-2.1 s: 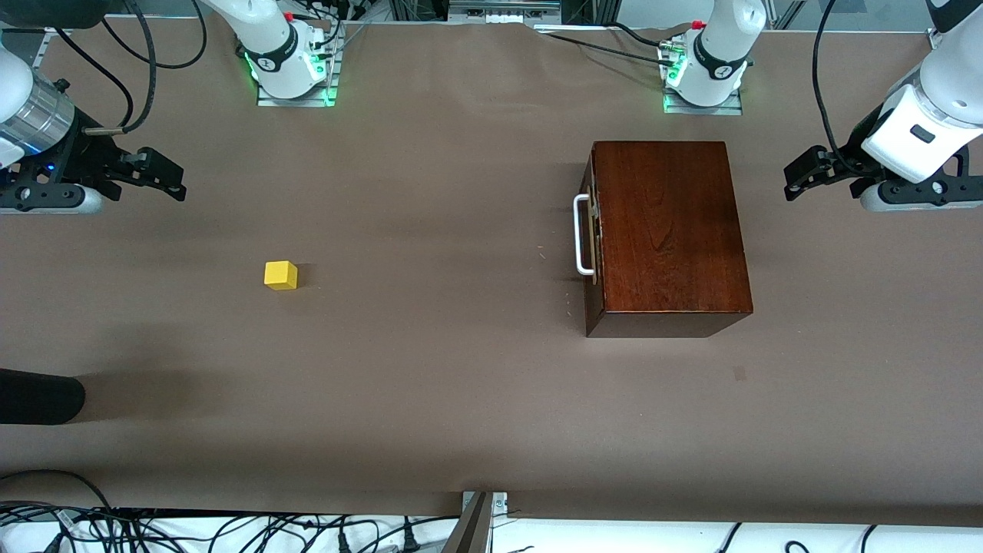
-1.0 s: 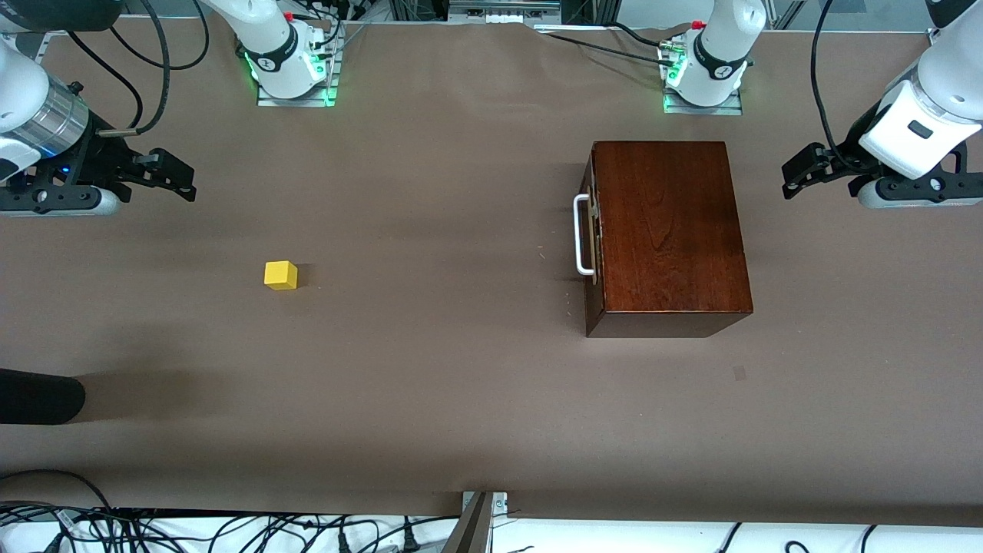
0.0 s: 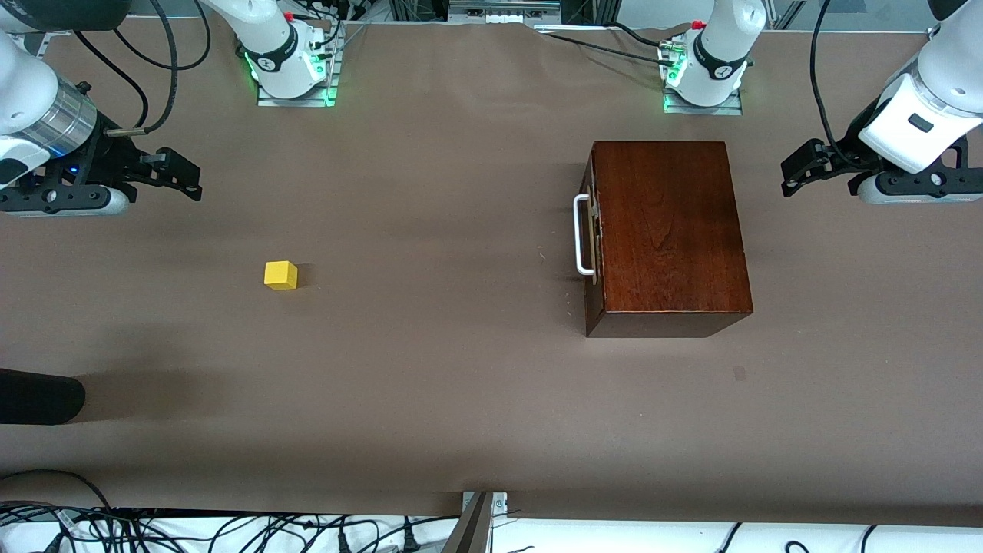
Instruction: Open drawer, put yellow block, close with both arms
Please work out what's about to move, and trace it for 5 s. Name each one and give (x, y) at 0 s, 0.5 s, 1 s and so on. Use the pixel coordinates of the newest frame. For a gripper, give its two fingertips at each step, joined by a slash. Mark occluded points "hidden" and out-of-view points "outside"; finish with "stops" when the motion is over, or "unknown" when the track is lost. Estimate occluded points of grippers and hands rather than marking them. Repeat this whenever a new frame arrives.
robot's left gripper: (786, 190)/(848, 188) (786, 190)/(848, 188) (773, 189)/(835, 188) (661, 199)/(720, 198) (553, 211)/(604, 210) (525, 214)/(571, 214) (532, 224)/(576, 223) (537, 229)/(579, 229) (537, 233)/(579, 232) (531, 233)/(573, 230) (521, 235)/(563, 231)
robot's right gripper: (138, 197)/(197, 196) (141, 198)/(200, 196) (143, 198)/(202, 196) (146, 199)/(205, 197) (149, 201)/(207, 199) (150, 202)/(208, 200) (151, 202)/(209, 200) (166, 204)/(221, 202) (192, 219)/(241, 219) (215, 233)/(260, 234) (233, 251)/(275, 252)

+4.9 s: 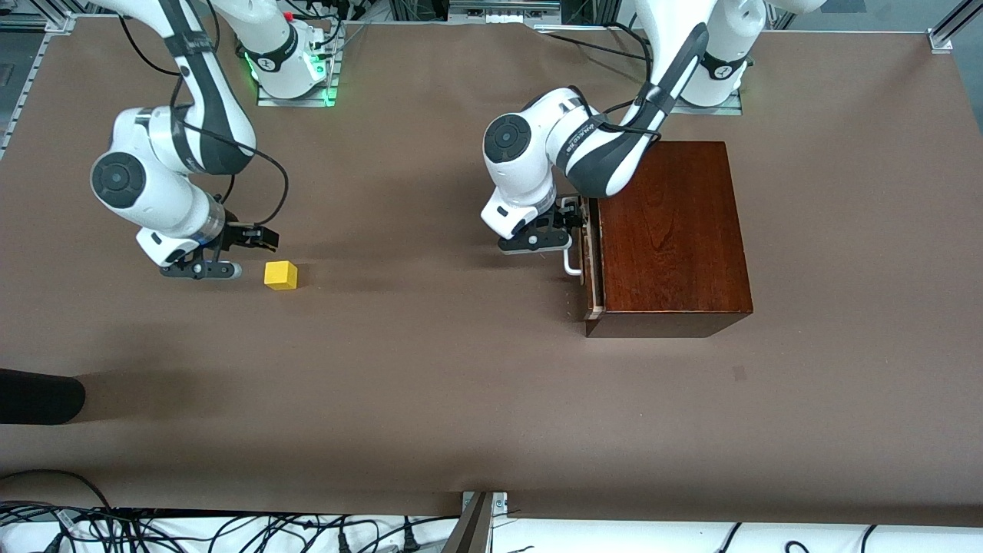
yellow block: (281, 275) (281, 275) (281, 275) (281, 275) (281, 275) (281, 275) (279, 276) (277, 278) (274, 281) (260, 283) (244, 273)
wooden drawer with white handle: (651, 237) (637, 237) (625, 237) (616, 237) (606, 237) (601, 237) (598, 237) (590, 237) stops
robot's left gripper: (524, 235)/(566, 231) (508, 233)/(550, 229) (498, 231)/(539, 228) (492, 232)/(533, 228) (479, 229)/(520, 225) (477, 230)/(518, 225) (473, 230)/(514, 225) (471, 230)/(512, 225) (462, 217)/(505, 213) (511, 205)/(562, 198) (603, 201)/(661, 193)
robot's right gripper: (229, 247)/(271, 248) (247, 262)/(287, 262) (258, 268)/(298, 267) (262, 272)/(301, 271) (262, 274)/(301, 272) (262, 275)/(300, 273) (269, 278)/(292, 275) (265, 280)/(289, 277) (262, 283)/(285, 280) (251, 285)/(276, 282) (226, 277)/(254, 274)

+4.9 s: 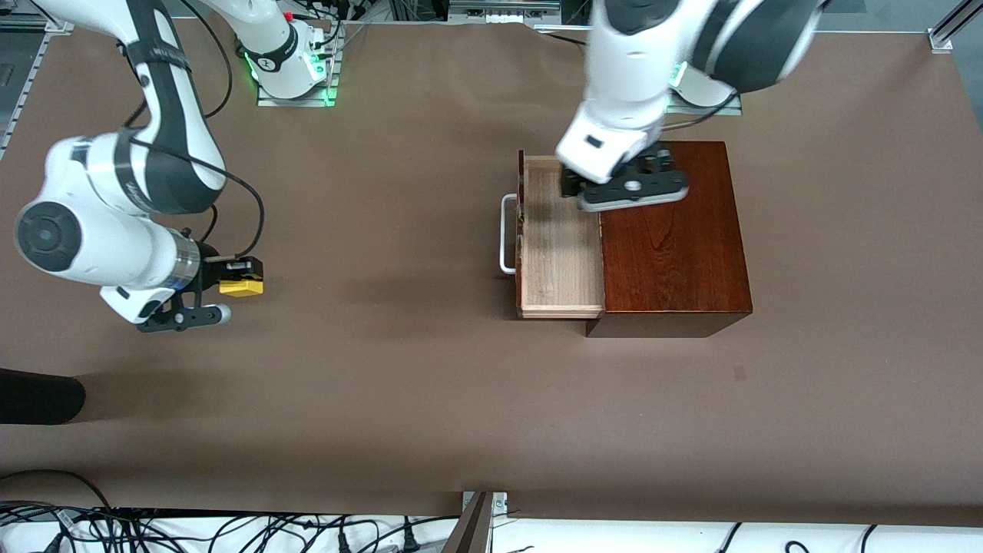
yellow block: (241, 278) (255, 258) (286, 237) (380, 226) (464, 228) (530, 228) (551, 226) (562, 226) stops
robot's left gripper: (577, 203)/(634, 195) (674, 180)/(737, 175) (795, 170)/(858, 170) (799, 168)/(862, 168) (810, 170)/(874, 168) (824, 187)/(888, 182) (835, 194)/(900, 188) (832, 201)/(896, 195) (832, 202)/(896, 196) (831, 205)/(894, 199) (829, 211)/(893, 205)
robot's right gripper: (231, 280)/(259, 276) (224, 255)/(256, 253) (269, 236)/(302, 236) (376, 222)/(406, 231) (479, 222)/(502, 239) (525, 218)/(540, 239) (555, 213)/(566, 235) (562, 215)/(570, 238) (561, 218)/(569, 239) (560, 219)/(568, 240) (556, 214)/(568, 248)

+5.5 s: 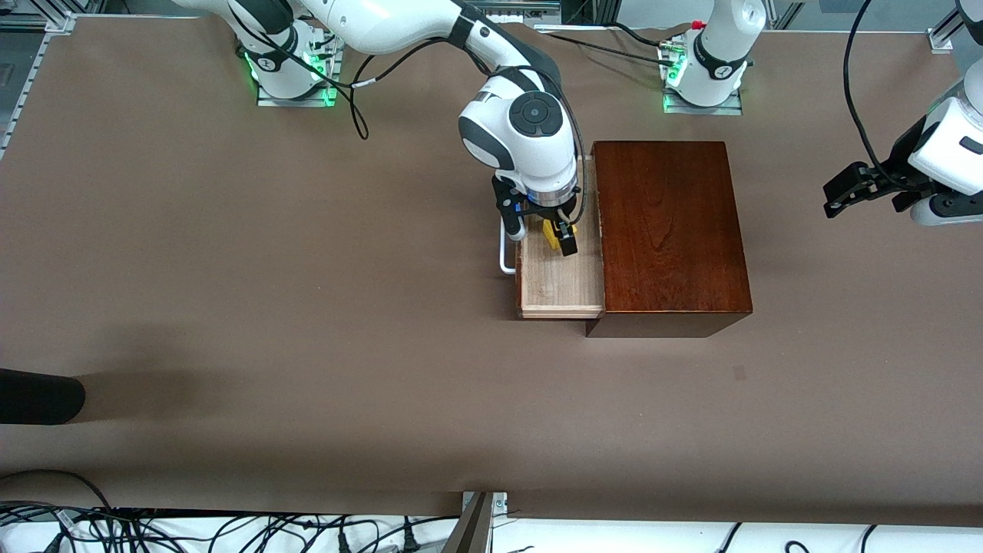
robot's left gripper: (829, 211)/(893, 205) (830, 211)/(893, 205) (829, 216)/(894, 210) (817, 224)/(881, 219) (776, 219)/(840, 216) (647, 205)/(705, 194) (645, 213)/(703, 202) (718, 215)/(780, 207) (593, 208)/(646, 192) (513, 224)/(556, 199) (465, 226)/(499, 196)
robot's right gripper: (555, 213)/(567, 250) (535, 209)/(553, 249) (425, 206)/(468, 235) (310, 241)/(366, 251) (230, 261)/(289, 262) (192, 259)/(251, 258) (174, 241)/(232, 238) (158, 214)/(213, 209) (153, 196)/(210, 193) (154, 200)/(212, 194) (147, 201)/(207, 197)

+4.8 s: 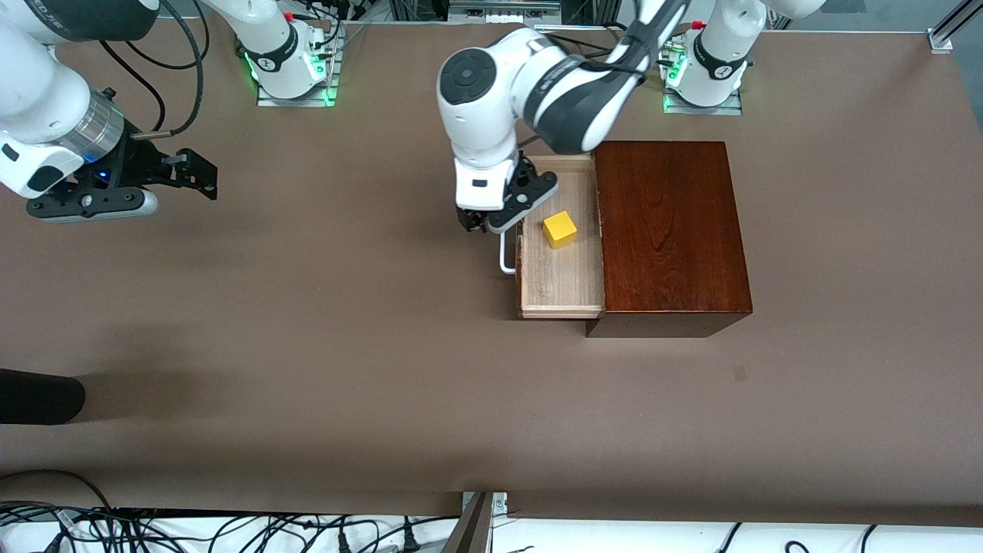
wooden drawer with white handle: (587, 237) (587, 237) (587, 237) (588, 238) (592, 238) (605, 238) (632, 237) (659, 237) stops
robot's left gripper: (481, 227)/(518, 199) (456, 221)/(484, 193) (473, 216)/(478, 210) (494, 232)/(494, 232) (496, 234)/(496, 234) (508, 234)/(508, 234) (558, 243)/(559, 243) (568, 243)/(568, 243) (555, 216)/(574, 198) (639, 217)/(687, 190) (741, 205)/(800, 198)
robot's right gripper: (153, 200)/(212, 195) (137, 199)/(199, 195) (131, 191)/(193, 187) (133, 184)/(195, 181) (134, 183)/(196, 180) (122, 182)/(184, 180) (119, 181)/(182, 180) (121, 187)/(183, 186) (121, 191)/(184, 190) (121, 200)/(184, 199) (121, 201)/(184, 199)

